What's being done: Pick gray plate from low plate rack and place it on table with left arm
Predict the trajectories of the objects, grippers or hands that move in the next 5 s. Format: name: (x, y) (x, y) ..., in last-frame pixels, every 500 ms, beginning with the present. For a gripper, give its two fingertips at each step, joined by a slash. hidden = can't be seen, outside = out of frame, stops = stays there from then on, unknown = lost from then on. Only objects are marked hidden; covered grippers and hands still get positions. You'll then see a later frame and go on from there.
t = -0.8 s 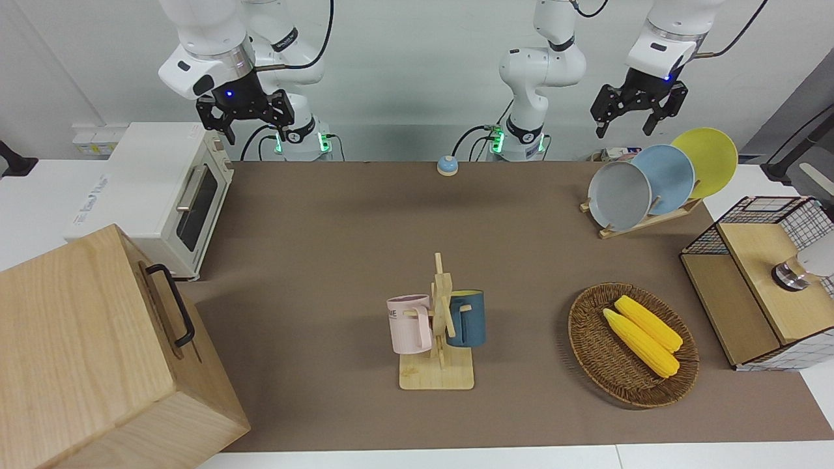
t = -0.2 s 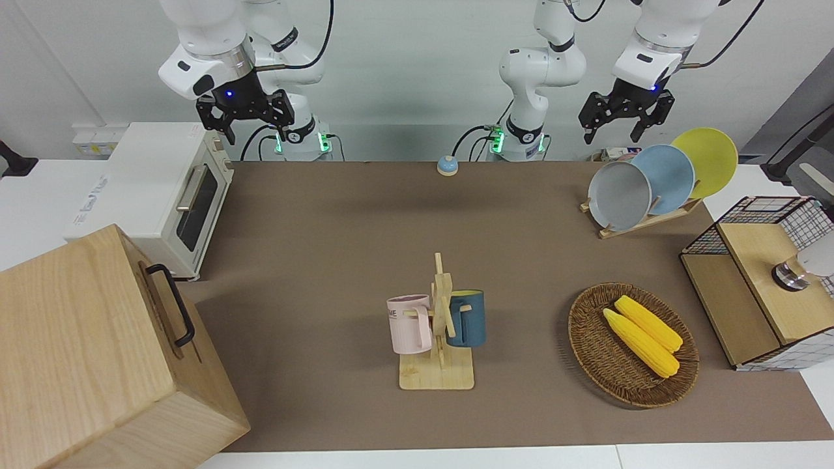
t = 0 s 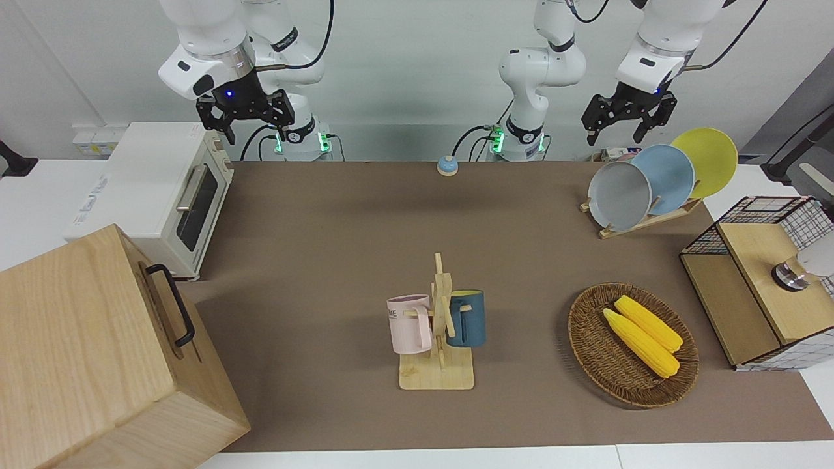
gray plate: (620, 195) (620, 195) (620, 195) (620, 195) (620, 195) (624, 189) (612, 177) (572, 182) (545, 194) (530, 203) (516, 206)
robot's left gripper: (593, 143)/(635, 140) (609, 160)/(652, 151) (629, 173)/(671, 164) (629, 185)/(665, 177) (629, 183)/(642, 181) (635, 177)/(640, 176) (633, 160)/(637, 159) (584, 165)/(587, 165) (559, 188)/(562, 187) (546, 189)/(549, 189) (531, 196)/(535, 196)

